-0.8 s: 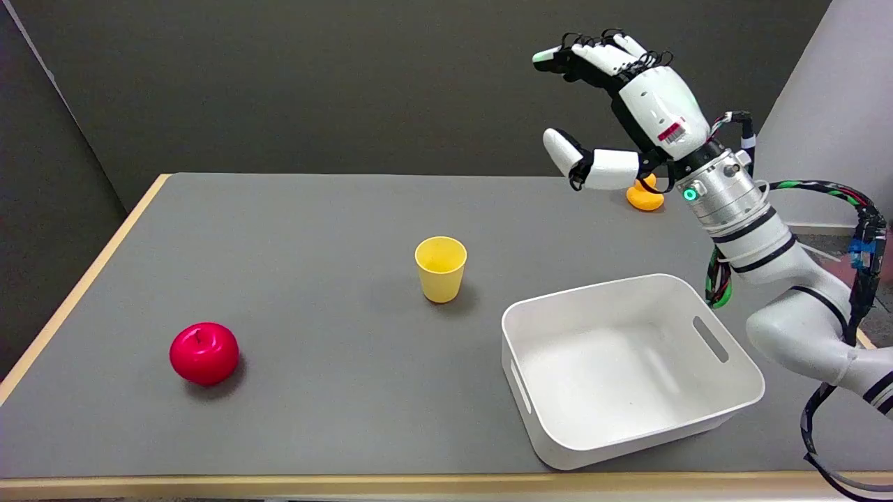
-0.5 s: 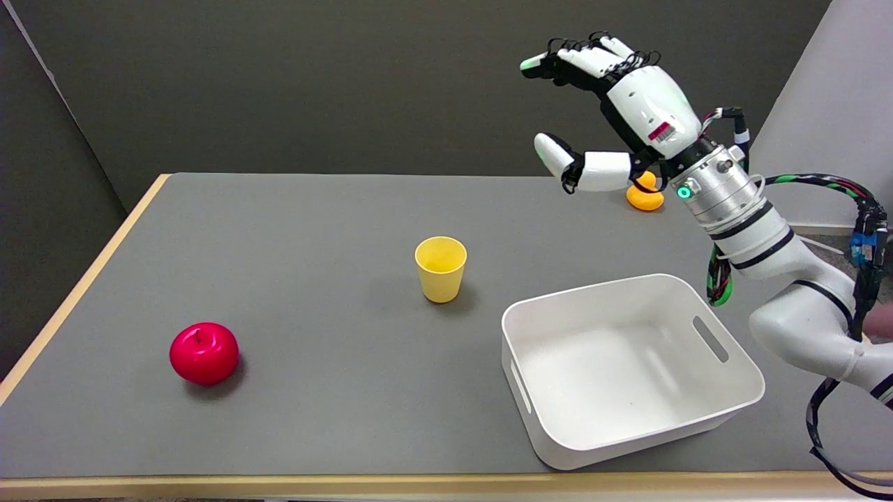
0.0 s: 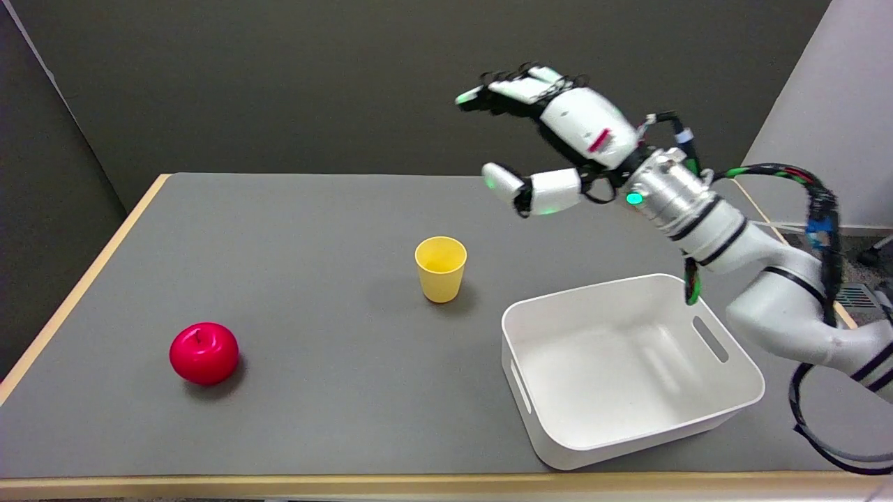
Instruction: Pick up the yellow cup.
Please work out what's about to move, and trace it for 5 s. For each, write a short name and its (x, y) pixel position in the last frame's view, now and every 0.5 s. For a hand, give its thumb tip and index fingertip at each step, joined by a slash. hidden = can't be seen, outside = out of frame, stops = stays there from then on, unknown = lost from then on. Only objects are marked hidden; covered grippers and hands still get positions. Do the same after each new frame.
five-fingered robot hand: (486, 169)/(458, 100) (440, 204)/(418, 146) (395, 240)/(377, 191) (383, 252)/(368, 207) (406, 253)/(393, 207) (423, 262)/(410, 216) (429, 269)/(416, 224) (425, 274)/(414, 230) (427, 283)/(413, 237) (430, 302)/(426, 242) (429, 297)/(432, 228)

